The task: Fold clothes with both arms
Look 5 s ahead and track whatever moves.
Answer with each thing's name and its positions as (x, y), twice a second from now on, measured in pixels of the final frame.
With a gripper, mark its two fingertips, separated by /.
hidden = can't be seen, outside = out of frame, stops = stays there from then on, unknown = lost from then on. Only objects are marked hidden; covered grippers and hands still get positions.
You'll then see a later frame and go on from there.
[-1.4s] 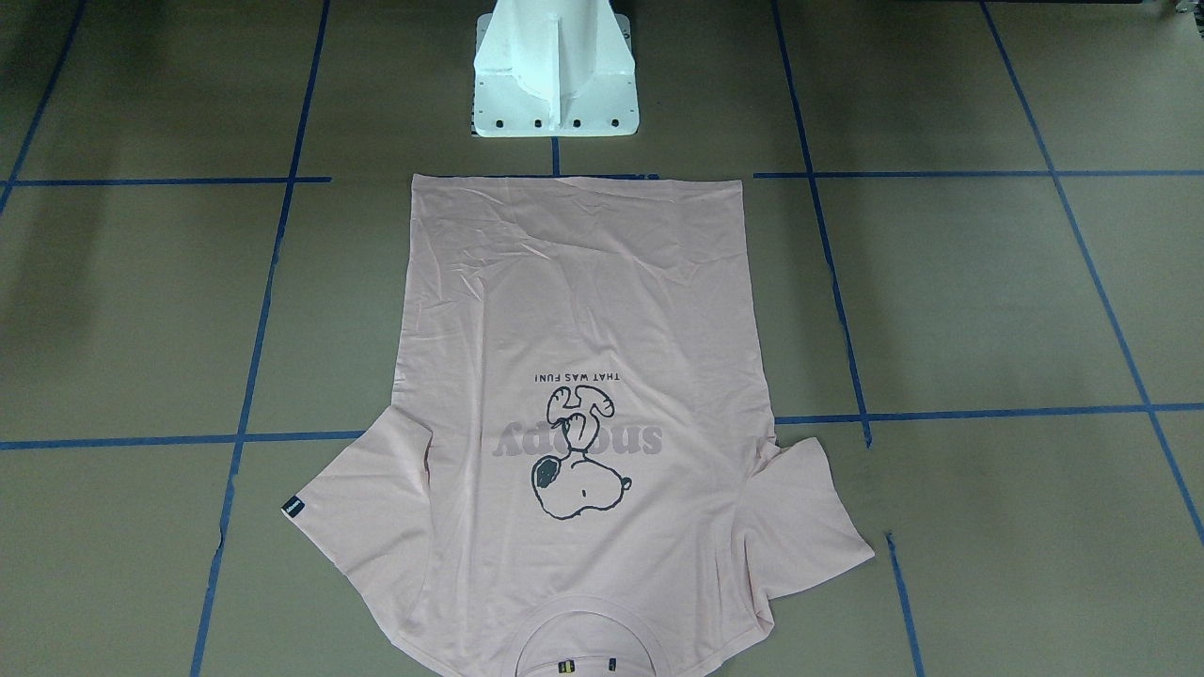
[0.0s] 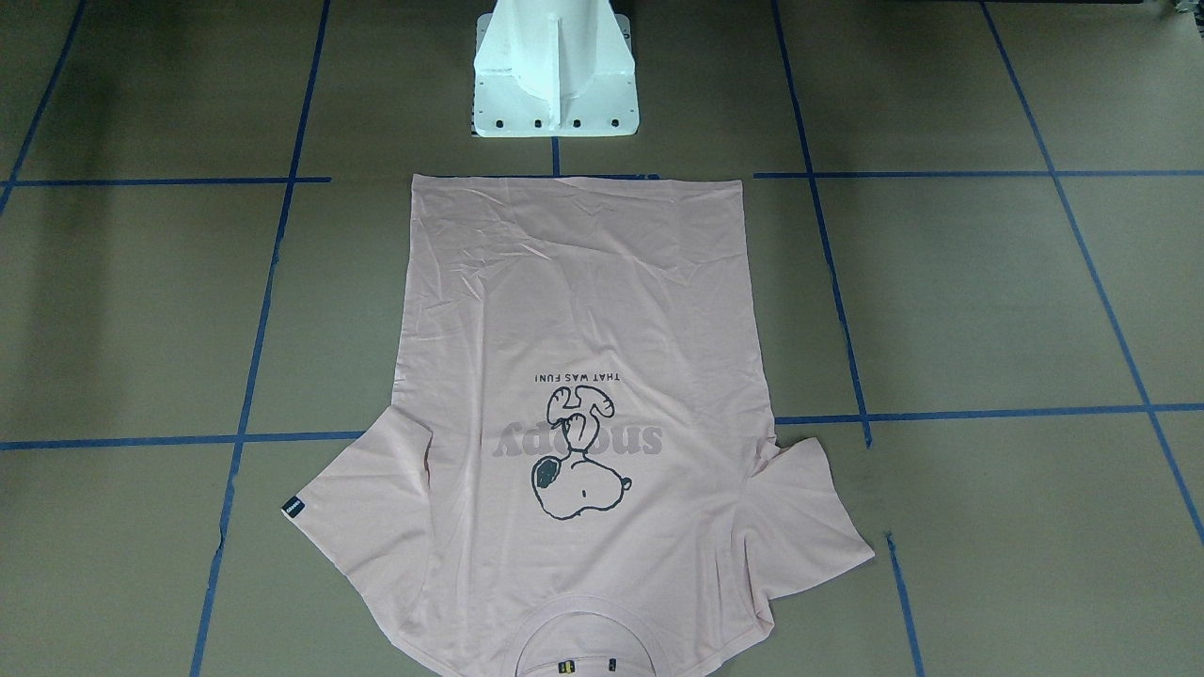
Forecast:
robot's right gripper: outside outside outside (245, 471)/(174, 479) (310, 501)/(253, 506) (311, 506)/(263, 509) (314, 508)/(271, 510) (317, 511)/(276, 513) (310, 515)/(277, 516) (310, 520)/(308, 520) (390, 504)/(388, 504)

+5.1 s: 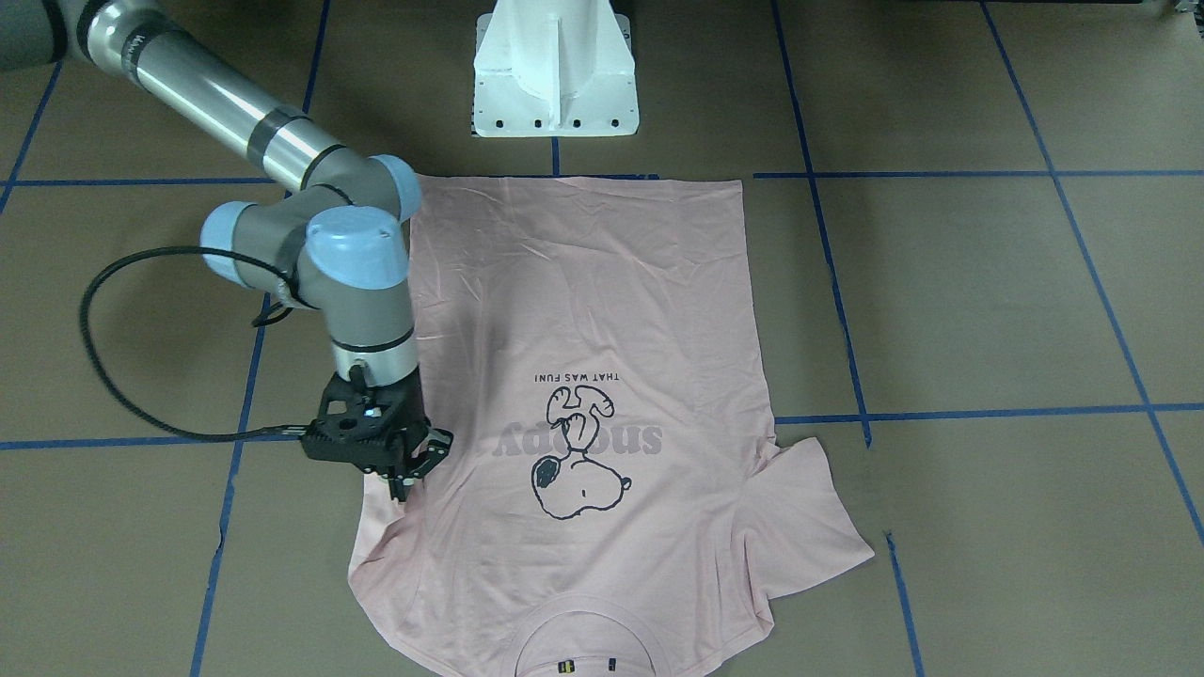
robot's left gripper: outside outside outside outside outside/(1129, 320) (989, 432)/(932, 421) (907, 510)/(857, 504) (892, 541)/(852, 539) (880, 545)/(847, 543) (874, 551)/(844, 549) (855, 552)/(853, 552)
robot's right gripper: (404, 500)/(402, 500) (474, 490)/(470, 490) (504, 502)/(445, 490) (427, 499)/(342, 496) (139, 467)/(37, 491) outside outside outside outside stops

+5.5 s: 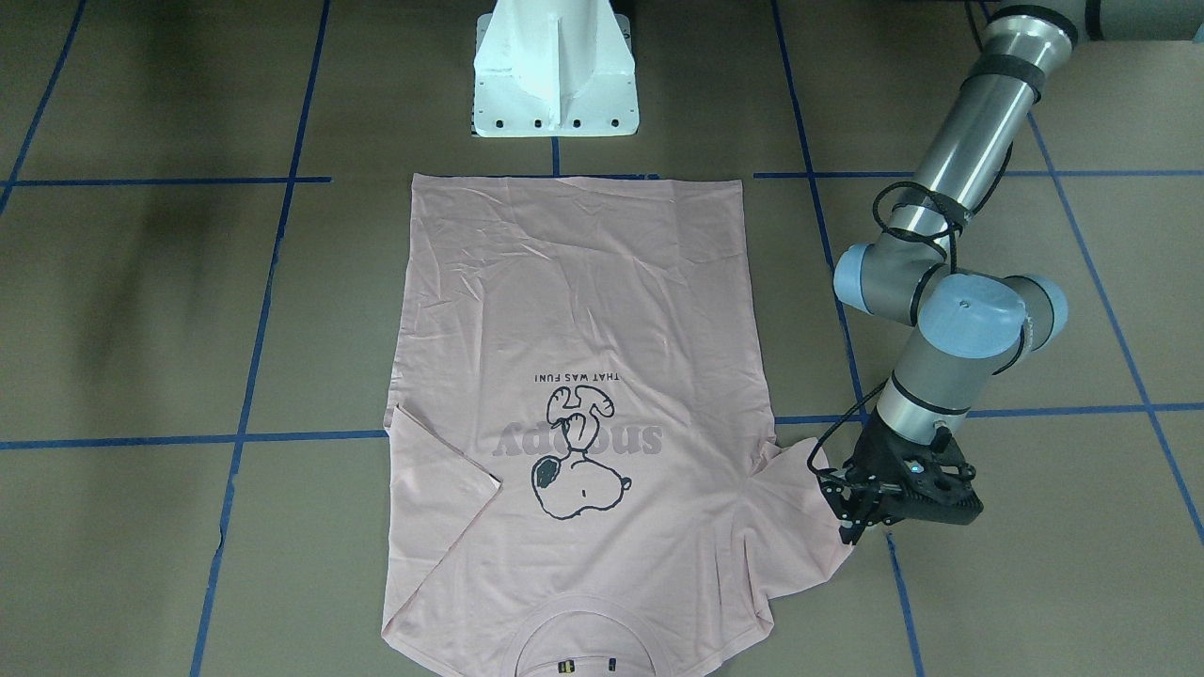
robot's left gripper: (843, 539)/(843, 539) (795, 501)/(795, 501) (707, 494)/(706, 494) (704, 499)/(697, 500) (728, 447)/(655, 441) (751, 337)/(679, 318) (765, 253)/(700, 232) (764, 209)/(712, 200) (753, 200)/(719, 199) (750, 191)/(719, 191) (745, 190)/(721, 190)
robot's right gripper: outside outside outside outside (52, 364)/outside (273, 259)/(197, 269) (380, 178)/(316, 180) (411, 156)/(351, 158) stops

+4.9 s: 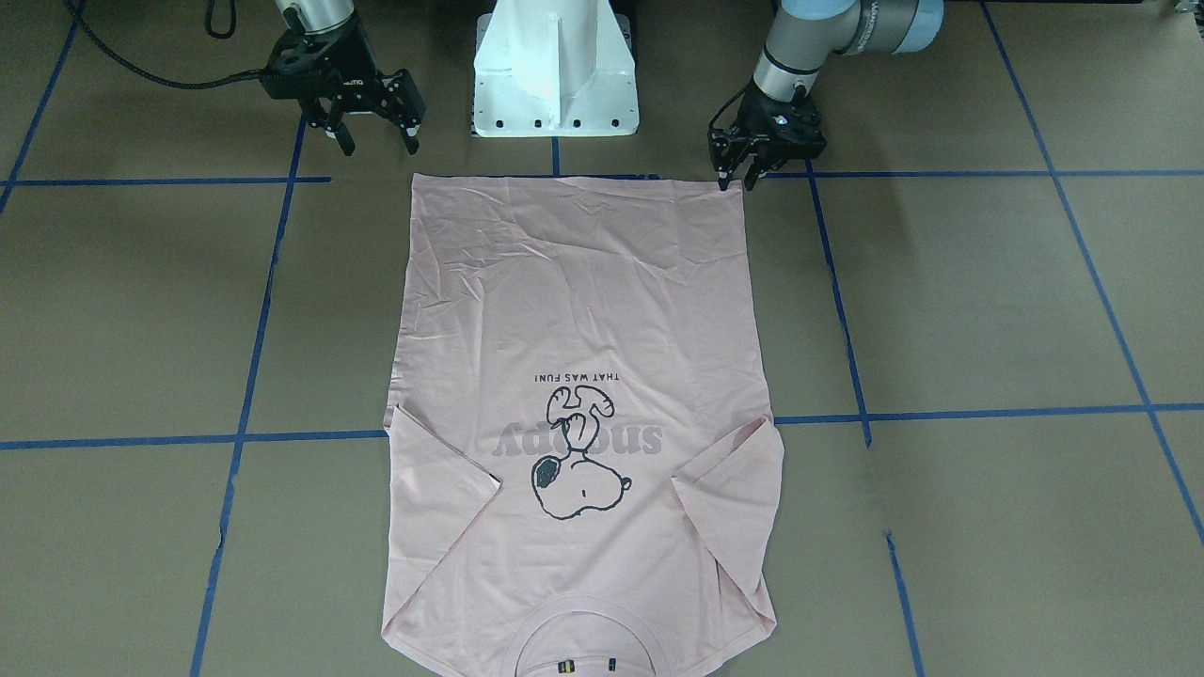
robot's right gripper: (414, 155)/(355, 157) (414, 155)/(355, 157) (414, 155)/(355, 157) (415, 155)/(355, 157) (416, 154)/(357, 156) (431, 173)/(388, 171) (434, 188)/(402, 185) (433, 186)/(406, 184) (428, 184)/(406, 182) (426, 185)/(407, 184) (420, 183)/(420, 183)

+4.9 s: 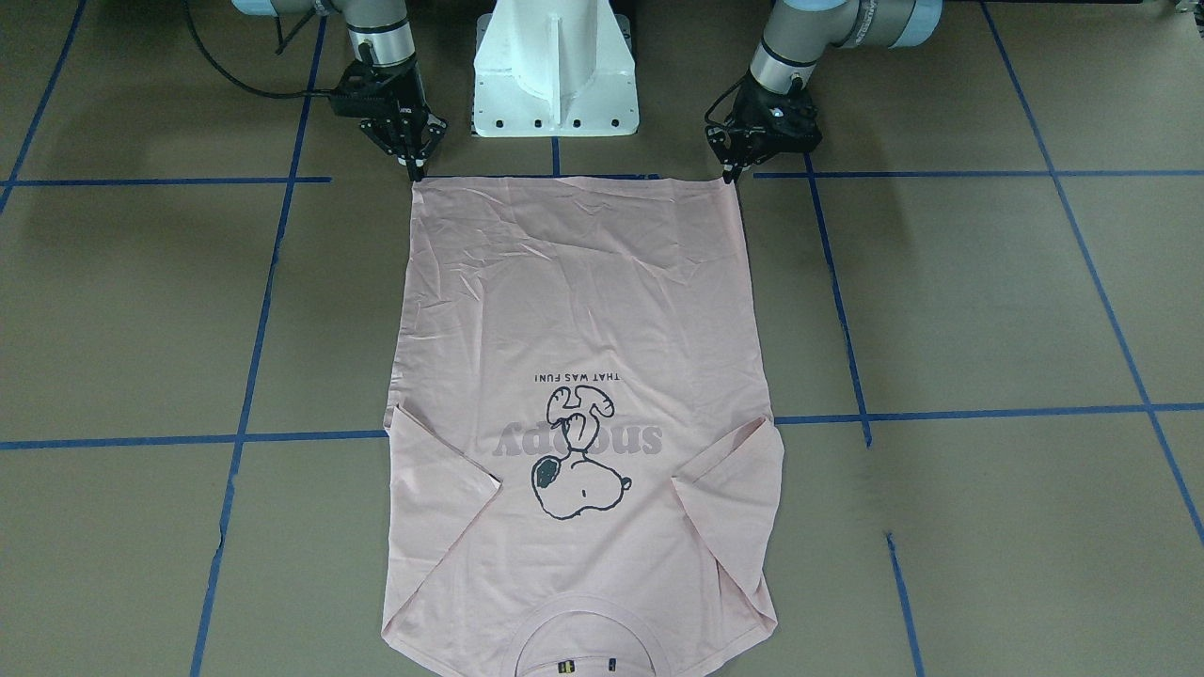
pink Snoopy T-shirt: (581, 440) (576, 425) (568, 367) (558, 284) (561, 299) (570, 351) (572, 363) stops
robot's left gripper: (727, 183)/(726, 183) (720, 169)/(719, 169) (714, 48)/(713, 48) outside (744, 117)/(742, 116) (783, 259)/(781, 259) (783, 350)/(781, 350) (783, 390)/(781, 390) (778, 400)/(776, 400) (791, 380)/(750, 374) (799, 309)/(735, 298)
robot's right gripper: (419, 183)/(419, 183) (413, 173)/(413, 173) (346, 54)/(346, 54) (317, 18)/(317, 18) (367, 157)/(367, 157) (368, 315)/(368, 315) (393, 423)/(393, 423) (394, 461)/(394, 461) (385, 467)/(385, 467) (409, 458)/(363, 456) (358, 397)/(279, 406)

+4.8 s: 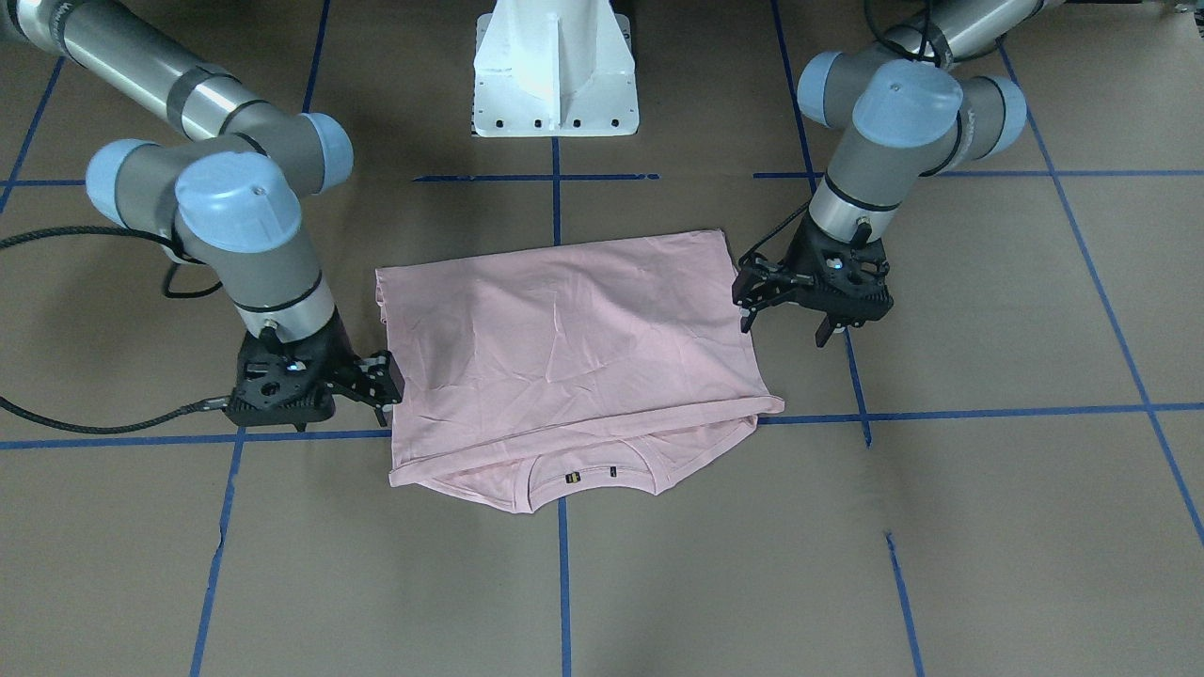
pink Snoopy T-shirt: (572, 365) (572, 365) (572, 365) (572, 365) (572, 365) (615, 383) (664, 404) (690, 423) (708, 442) (726, 460) (726, 461)
robot's left gripper: (812, 342)/(744, 329) (768, 279)/(711, 273) (738, 259)/(707, 257) (726, 246)/(699, 244) (713, 244)/(711, 244) (749, 263)/(749, 263) (869, 390)/(868, 390) (934, 544)/(933, 544) (989, 557)/(944, 548) (1016, 550)/(932, 528) (1015, 548)/(930, 526)
robot's right gripper: (380, 425)/(311, 430) (351, 388)/(272, 398) (351, 387)/(272, 397) (353, 386)/(274, 396) (354, 386)/(275, 396) (359, 385)/(281, 396) (363, 386)/(284, 396) (368, 385)/(291, 394) (408, 385)/(331, 392) (541, 409)/(473, 403) (589, 406)/(545, 400)

